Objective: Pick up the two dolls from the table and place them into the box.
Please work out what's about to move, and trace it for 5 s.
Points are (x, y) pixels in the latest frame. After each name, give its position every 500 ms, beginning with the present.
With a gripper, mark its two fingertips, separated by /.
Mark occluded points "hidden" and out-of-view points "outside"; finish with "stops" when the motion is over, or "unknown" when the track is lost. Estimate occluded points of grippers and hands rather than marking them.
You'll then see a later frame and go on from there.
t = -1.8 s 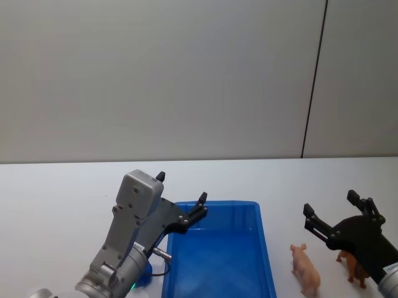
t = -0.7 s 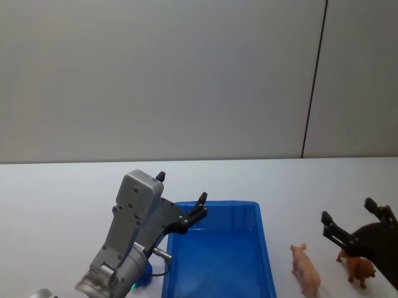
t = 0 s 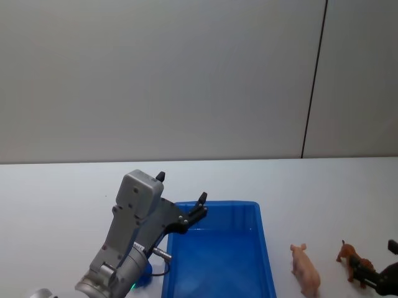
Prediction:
brown toy lion: (356, 264) (356, 264) (355, 263) (340, 238) (309, 217) (256, 234) (225, 258) (200, 281) stops
robot's right gripper: (351, 258)/(388, 243) (349, 270)/(380, 258) (353, 271)/(369, 265) (347, 251)/(362, 245) (314, 227)/(328, 219) (258, 227)/(271, 217) (239, 233)/(263, 213) (266, 233)/(295, 211) (290, 247)/(320, 228) (295, 269)/(324, 251) (293, 278)/(314, 266)

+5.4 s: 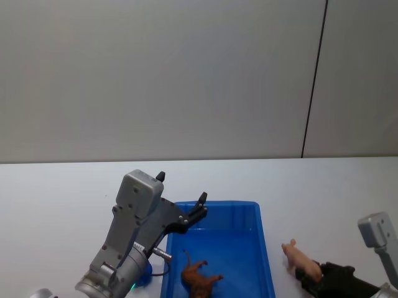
pink toy pig: (302, 263) (300, 232) (271, 212) (216, 247) stops
robot's left gripper: (162, 174)/(201, 194) (162, 175)/(201, 194) (162, 174)/(201, 194) (162, 175)/(201, 194) (162, 175)/(201, 194) (162, 175)/(201, 195) (139, 190)/(179, 208) (111, 225)/(151, 241) (113, 245)/(151, 262) (121, 252)/(154, 270) (126, 258)/(144, 267)
robot's right gripper: (298, 273)/(308, 267) (296, 244)/(307, 237) (269, 225)/(279, 216) (235, 232)/(254, 217) (245, 236)/(271, 213) (274, 237)/(302, 214) (285, 237)/(312, 215) (287, 238)/(315, 215) stops

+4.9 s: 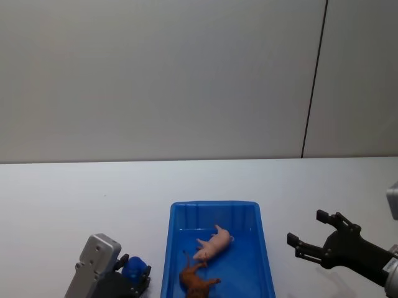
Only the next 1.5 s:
small blue toy: (134, 271) (155, 269) (177, 266) (198, 264)
robot's left gripper: (125, 258)/(146, 269) (130, 242)/(139, 247) (165, 199)/(172, 203) (212, 180)/(231, 195)

